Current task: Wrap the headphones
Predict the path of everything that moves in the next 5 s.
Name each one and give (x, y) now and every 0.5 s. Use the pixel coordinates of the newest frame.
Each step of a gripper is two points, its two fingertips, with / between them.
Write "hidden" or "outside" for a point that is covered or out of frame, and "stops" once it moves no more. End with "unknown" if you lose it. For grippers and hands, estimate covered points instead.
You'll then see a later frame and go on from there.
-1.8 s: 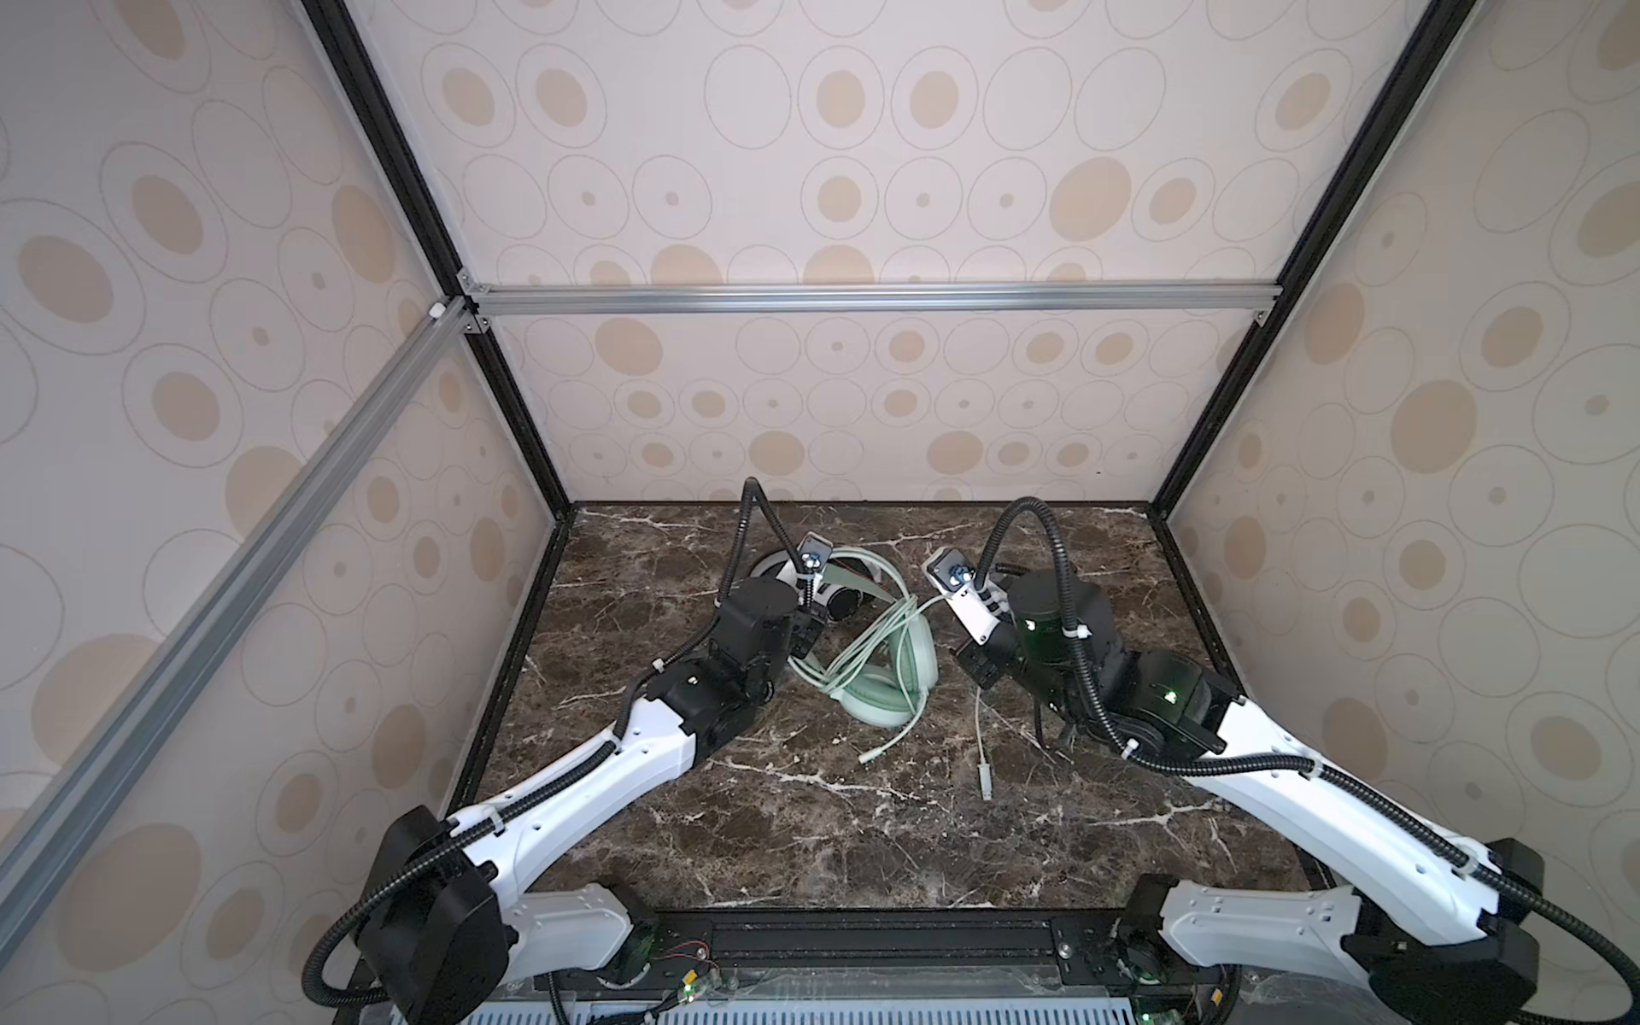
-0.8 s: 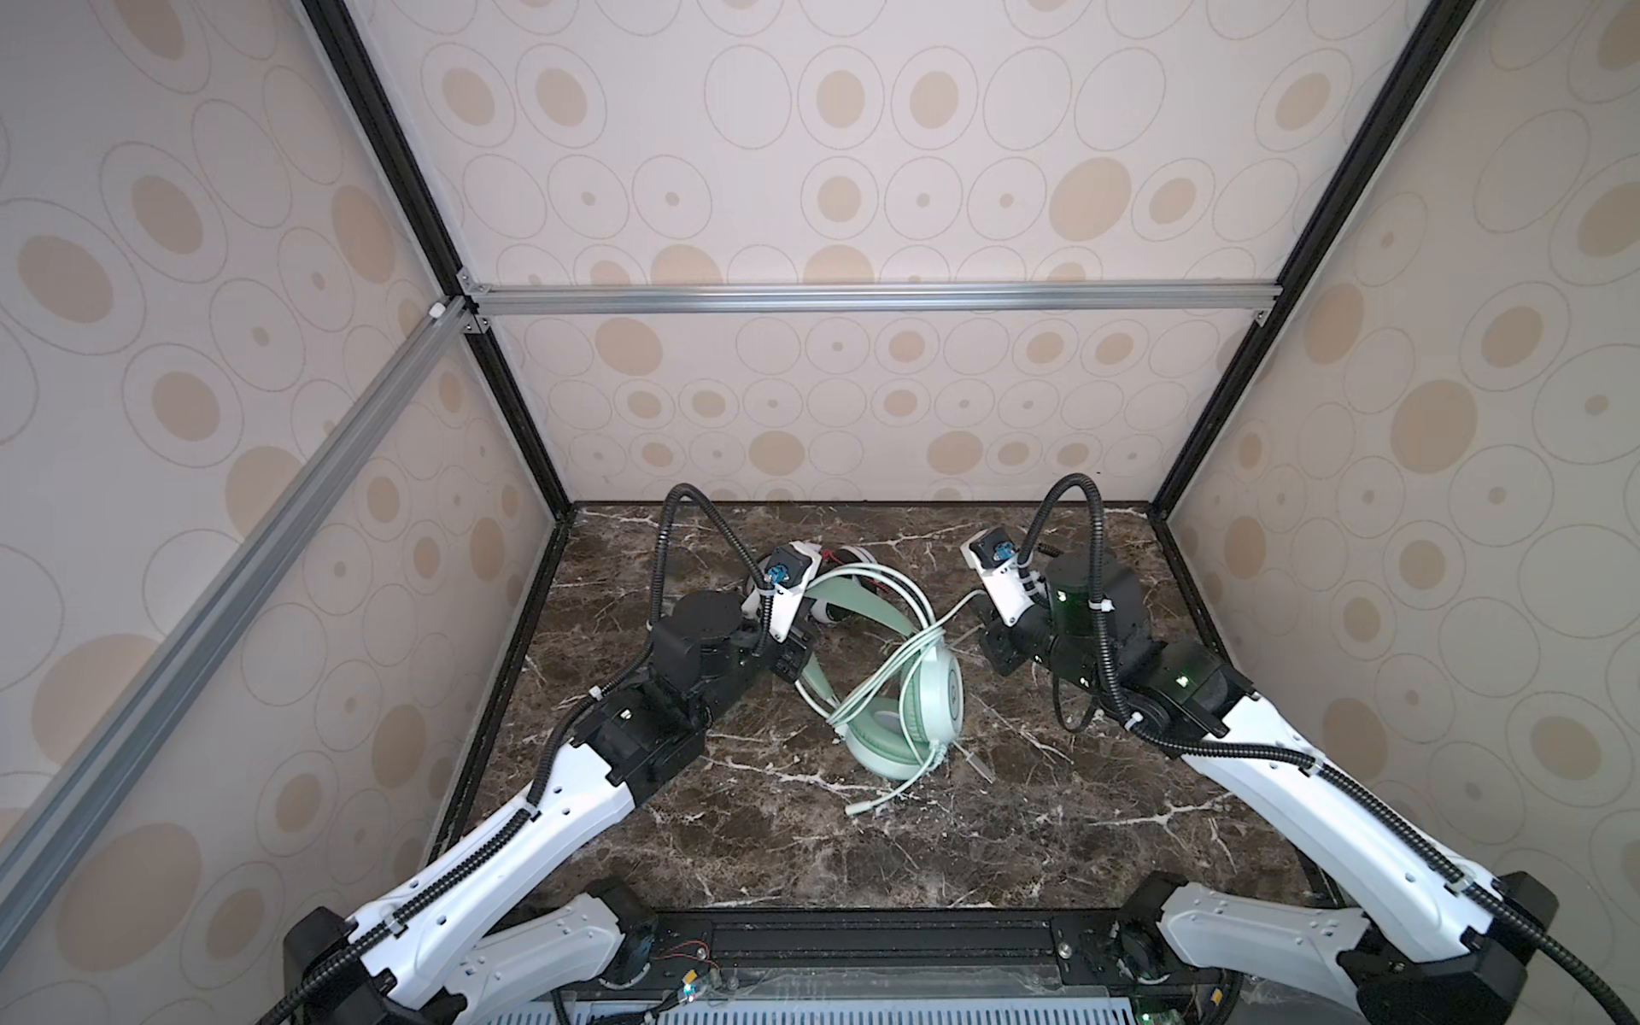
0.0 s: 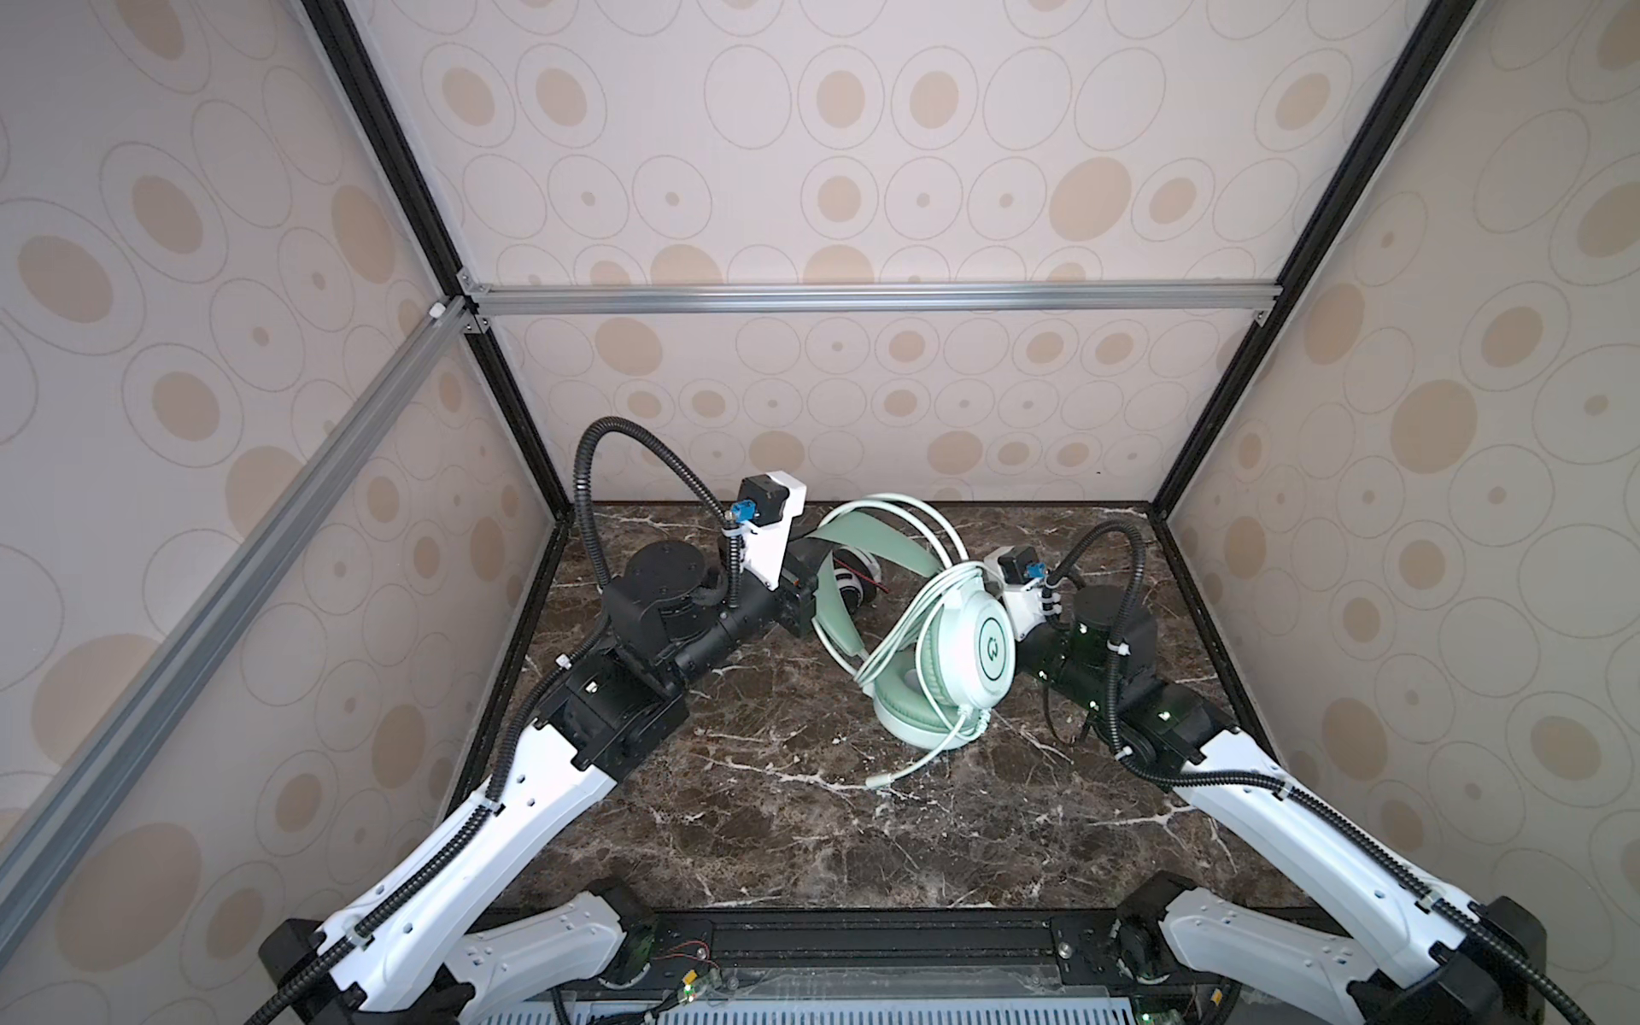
mint green headphones with cable: (915, 628) (925, 596) (926, 581) (924, 572) (918, 564) (913, 543) (915, 514) (920, 490) (911, 478) (893, 477) (884, 500)
robot's left gripper: (839, 530)/(840, 531) (840, 497)/(842, 498) (836, 491)/(838, 492) (826, 486)/(828, 486) (820, 482)/(822, 483) (810, 477)/(811, 477) (813, 476)/(815, 475) (823, 464)/(825, 464) (814, 463)/(816, 463) (792, 465)/(794, 465) (781, 477)/(782, 477)
robot's right gripper: (955, 607)/(966, 599) (941, 629)/(951, 622) (936, 666)/(951, 656) (934, 681)/(950, 672) (938, 680)/(943, 677) (940, 679)/(943, 677) (943, 673)/(946, 672) (922, 700)/(925, 698) (907, 731)/(910, 729) (894, 751)/(897, 748) (876, 720)/(879, 716)

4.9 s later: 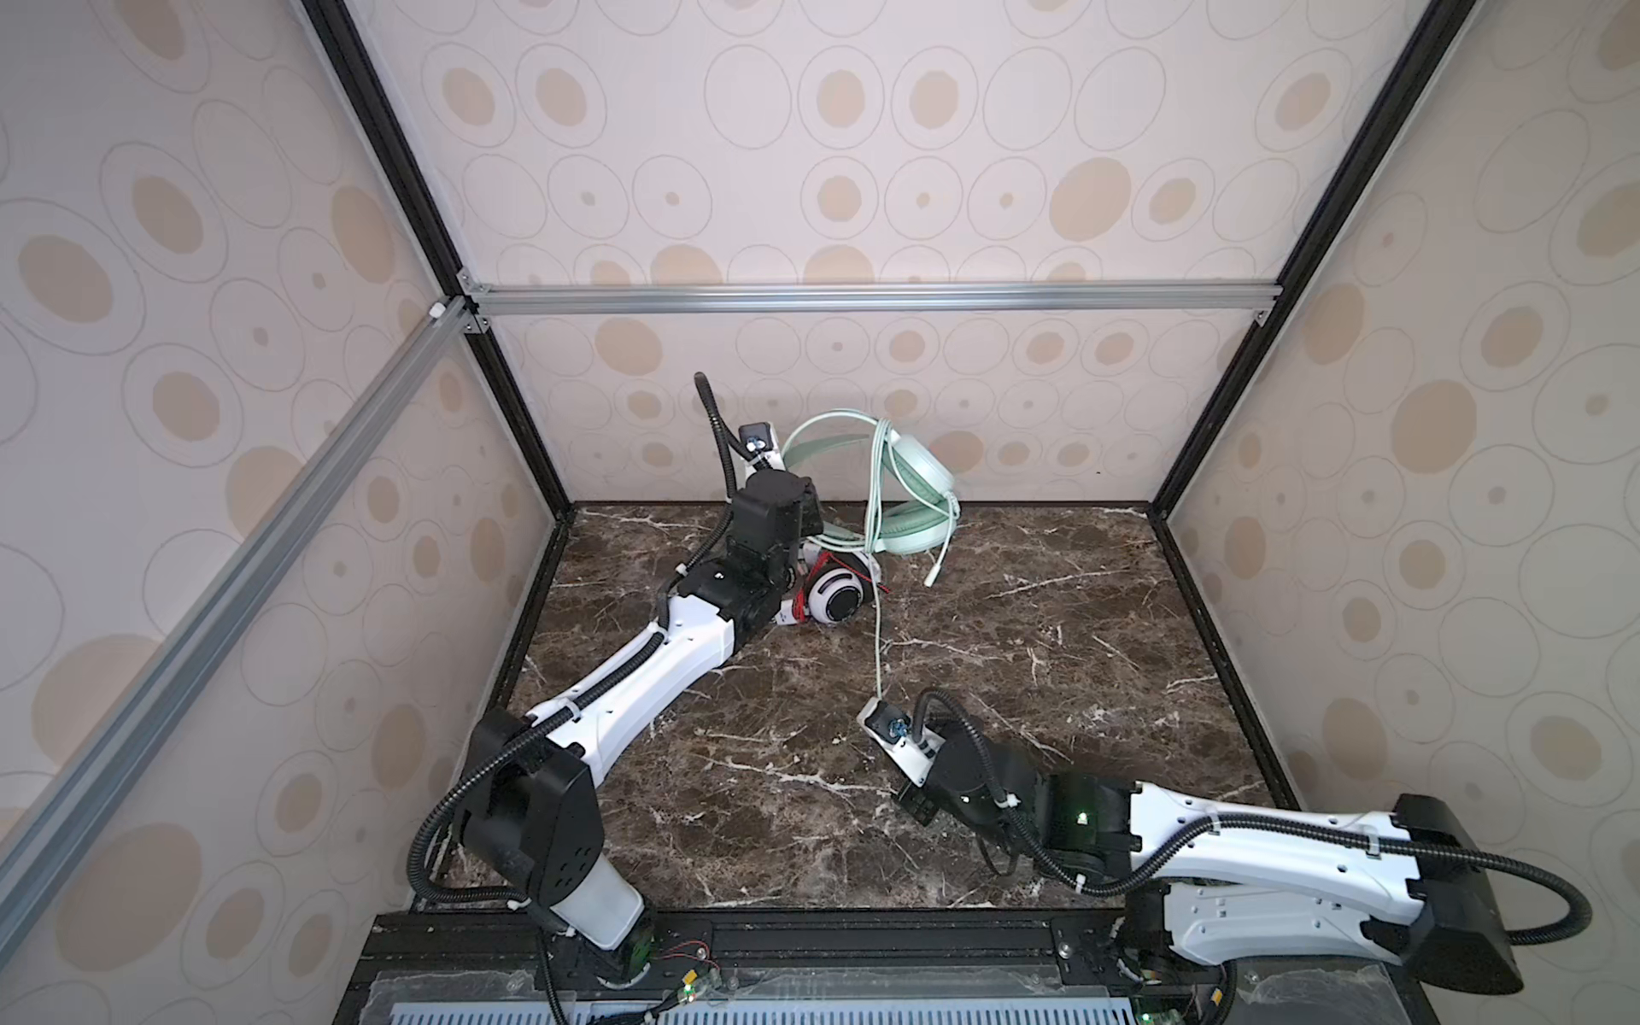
mint green headphones with cable: (881, 484) (893, 564) (905, 644) (911, 690) (912, 708) (910, 713) (910, 714) (910, 712) (911, 706) (910, 691) (919, 669)
robot's left gripper: (782, 472)/(784, 471) (801, 512)/(803, 512) (829, 593)/(831, 594) (851, 621)/(852, 622) (855, 629)/(856, 630) (854, 631)/(856, 632) (855, 632)/(856, 633) (856, 630)/(857, 631) (861, 624)/(862, 625) (854, 615)/(856, 616) (851, 605)/(852, 605)
robot's right gripper: (877, 735)/(879, 731) (884, 647)/(887, 642) (932, 605)/(935, 600) (968, 601)/(972, 597) (977, 619)/(981, 616) (979, 638)/(983, 635) (983, 658)/(986, 655) (960, 659)/(963, 656) (953, 663)/(960, 656) (963, 664)/(988, 648) (994, 669)/(1042, 653)

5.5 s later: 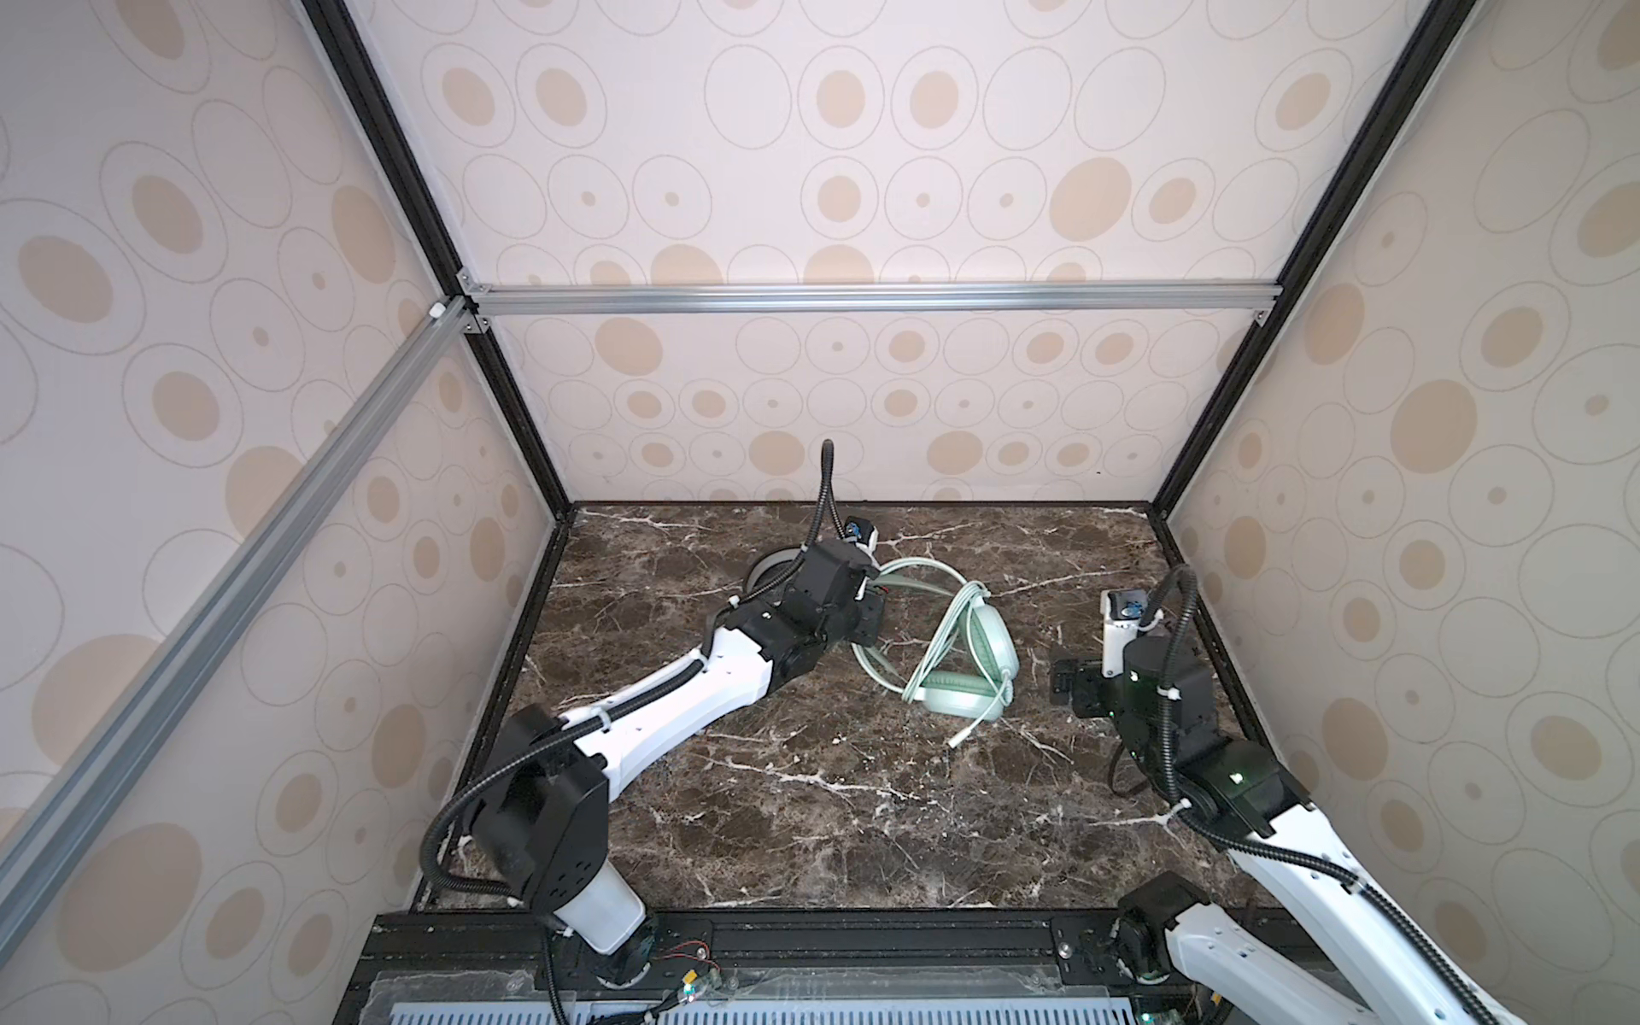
mint green headphones with cable: (943, 643) (980, 624) stops
robot's left gripper: (872, 596)/(873, 596) (914, 587)/(915, 587) (931, 589)/(933, 589) (937, 602)/(939, 602) (939, 606)/(943, 606) (936, 605)/(946, 605) (932, 607)/(950, 607) (920, 614)/(949, 614) (919, 586)/(961, 586) (863, 604)/(930, 620) (613, 667)/(679, 645)
robot's right gripper: (1056, 645)/(1131, 639) (1080, 642)/(1161, 639) (1084, 641)/(1165, 639) (1087, 640)/(1169, 638) (1086, 640)/(1168, 638) (1087, 639)/(1168, 637) (1088, 640)/(1170, 638) (1089, 640)/(1171, 638) (1088, 641)/(1170, 639) (1071, 671)/(1147, 676) (1071, 655)/(1141, 667)

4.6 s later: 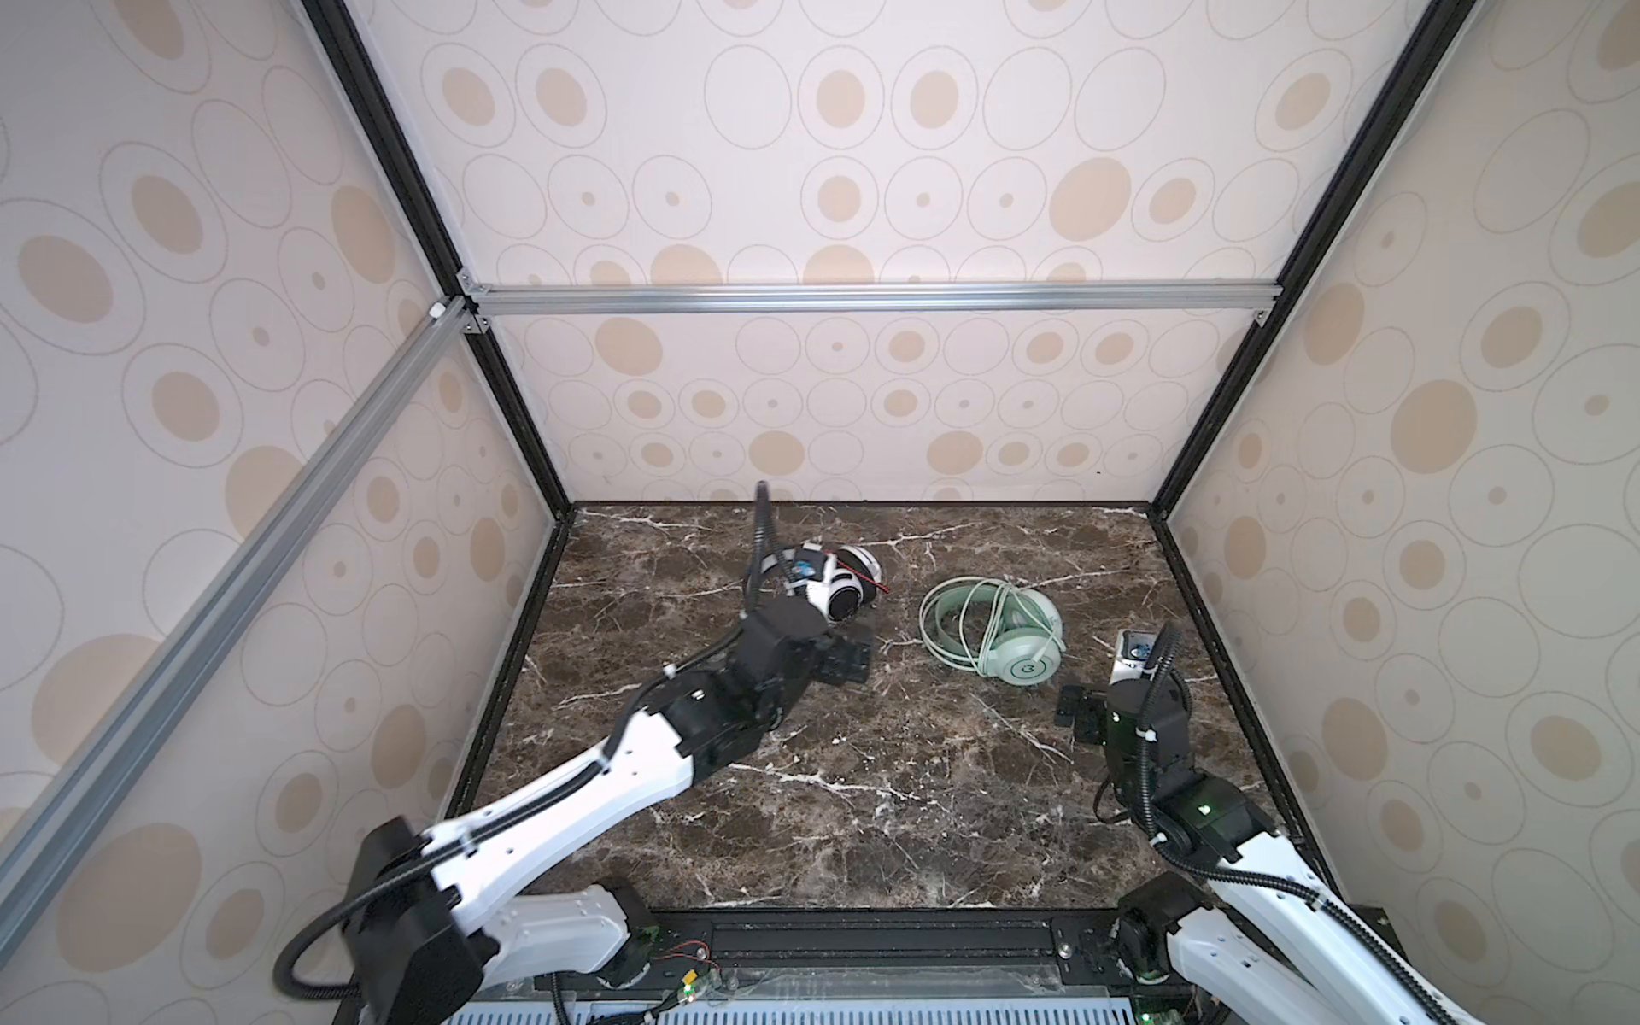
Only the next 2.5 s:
robot's left gripper: (804, 606)/(873, 617) (613, 665)/(679, 644) (606, 666)/(669, 648) (605, 649)/(668, 635) stops
robot's right gripper: (1073, 669)/(1148, 678) (1066, 651)/(1135, 660) (1053, 636)/(1118, 641) stops

